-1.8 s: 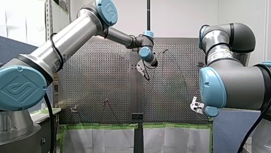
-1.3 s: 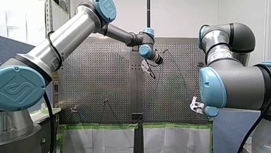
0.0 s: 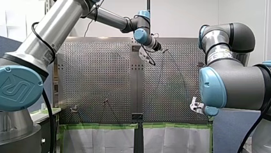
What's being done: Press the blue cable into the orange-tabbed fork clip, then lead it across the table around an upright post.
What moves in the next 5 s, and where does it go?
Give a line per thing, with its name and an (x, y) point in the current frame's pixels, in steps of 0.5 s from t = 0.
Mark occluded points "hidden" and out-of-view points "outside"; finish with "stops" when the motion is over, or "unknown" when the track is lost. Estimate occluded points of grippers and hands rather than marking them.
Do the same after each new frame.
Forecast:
robot's left gripper: (159, 48) (159, 40) (157, 44) (155, 44) (154, 44) (154, 44) (158, 43) (158, 43) (153, 41) (148, 31) (145, 22)

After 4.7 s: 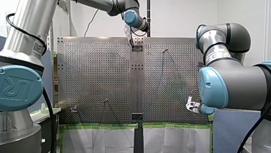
robot's left gripper: (147, 27) (143, 18) (140, 19) (142, 39) (140, 47) (137, 55) (132, 66) (127, 78) (122, 86) stops
robot's right gripper: (198, 109) (197, 108) (196, 108) (195, 108) (195, 108) (194, 108) (192, 108) stops

